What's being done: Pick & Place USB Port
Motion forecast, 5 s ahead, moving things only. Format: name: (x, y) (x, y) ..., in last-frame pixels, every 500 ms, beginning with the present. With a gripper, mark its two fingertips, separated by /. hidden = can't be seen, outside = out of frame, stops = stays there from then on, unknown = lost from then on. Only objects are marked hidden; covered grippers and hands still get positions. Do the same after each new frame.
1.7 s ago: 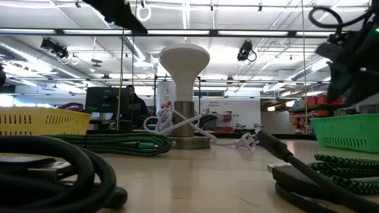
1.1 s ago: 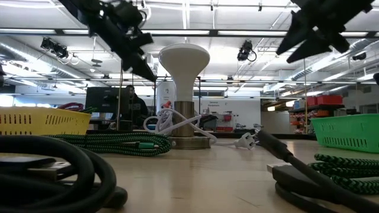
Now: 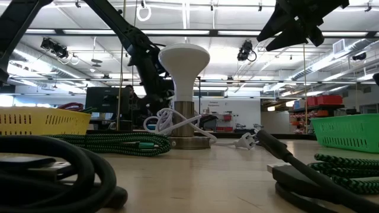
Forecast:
black USB cable: hidden hidden hidden hidden hidden hidden hidden hidden (163, 84) (168, 34) (182, 21)
robot's left gripper: (170, 122)/(167, 123) (173, 131)/(171, 133) (173, 136)/(170, 138) (170, 135)/(170, 135) (171, 125)/(170, 126) (177, 127)/(172, 130) (180, 132)/(175, 136) (171, 134)/(171, 134) (162, 100)/(162, 100) outside outside
robot's right gripper: (257, 40)/(266, 49) (255, 38)/(264, 48) (255, 37)/(263, 46) (254, 36)/(263, 45) (254, 36)/(263, 45) (253, 38)/(262, 47) (249, 34)/(258, 43) (249, 33)/(257, 42) (248, 33)/(257, 42) (220, 15)/(228, 25) outside/(215, 5)

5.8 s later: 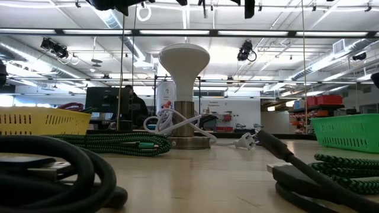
black USB cable: (204, 1) (242, 22) (280, 43) (329, 78) (358, 96) hidden hidden hidden hidden hidden hidden
purple braided cable: (271, 142) (271, 142) (271, 142) (271, 142) (271, 142) (271, 142) (271, 142) (271, 142) (271, 142) (274, 140) (249, 76)
robot's left gripper: outside outside outside (165, 9)/(163, 5) (164, 11)/(162, 8) (164, 11)/(162, 8) (164, 11)/(162, 8) (165, 10)/(162, 6) (165, 10)/(162, 7) (165, 10)/(162, 7) (166, 7)/(163, 3)
robot's right gripper: outside outside (274, 38)/(274, 38) (325, 82)/(325, 82) (366, 98)/(366, 98) (363, 98)/(375, 99) (318, 88)/(330, 91) (266, 100)/(277, 105) (258, 140)/(273, 143) (266, 149)/(268, 149) (242, 81)/(242, 81)

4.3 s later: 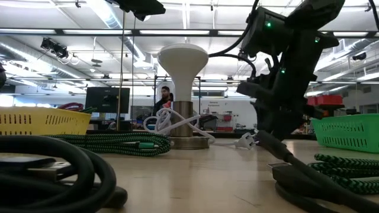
purple braided cable: (271, 142) (267, 117) (227, 29) (214, 2) (215, 1) (216, 1) (221, 0) (217, 2) (211, 3) (208, 2) (207, 3)
robot's left gripper: (165, 10)/(162, 7) (165, 10)/(162, 7) outside outside outside outside outside outside outside outside outside
robot's right gripper: (258, 146)/(270, 149) (259, 122)/(259, 122) (217, 4)/(218, 4) outside outside outside outside outside outside stops

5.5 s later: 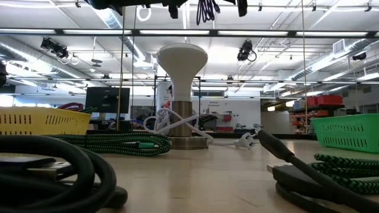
purple braided cable: (207, 5) (183, 16) (122, 35) (67, 67) (52, 91) (51, 102) (59, 109) stops
robot's left gripper: outside (196, 1)/(196, 0) (124, 32)/(125, 31) (79, 70)/(80, 69) (60, 97)/(61, 96) (54, 104)/(56, 102) (58, 100)/(63, 96) (39, 55)/(41, 43) outside outside outside
robot's right gripper: outside (206, 6)/(207, 13) (213, 28)/(216, 33) (212, 26)/(215, 30) (212, 26)/(215, 30) (212, 25)/(214, 29) (212, 24)/(214, 29) (213, 27)/(215, 31) stops

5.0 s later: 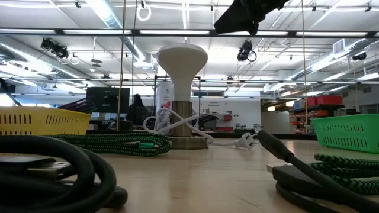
purple braided cable: hidden hidden hidden hidden hidden hidden hidden (24, 48) (37, 78) (45, 97) (50, 108)
robot's left gripper: outside outside outside outside outside outside outside (18, 61)/(20, 62) (47, 84)/(49, 84) (43, 114)/(46, 114) (43, 107)/(57, 106)

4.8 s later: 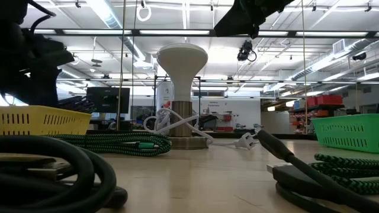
green braided cable: (105, 144) (105, 144) (105, 144) (105, 144) (104, 143) (114, 82) (98, 18) (73, 28) (59, 72) (58, 85) (57, 96)
robot's left gripper: (45, 112)/(56, 111) (68, 85)/(78, 79) (141, 72)/(137, 63) (122, 121)/(110, 115) (103, 153)/(94, 150) (121, 107)/(121, 105) (118, 21)/(118, 19) (86, 29)/(87, 28) (69, 71)/(71, 71) (68, 93)/(69, 93) (61, 99)/(64, 99)

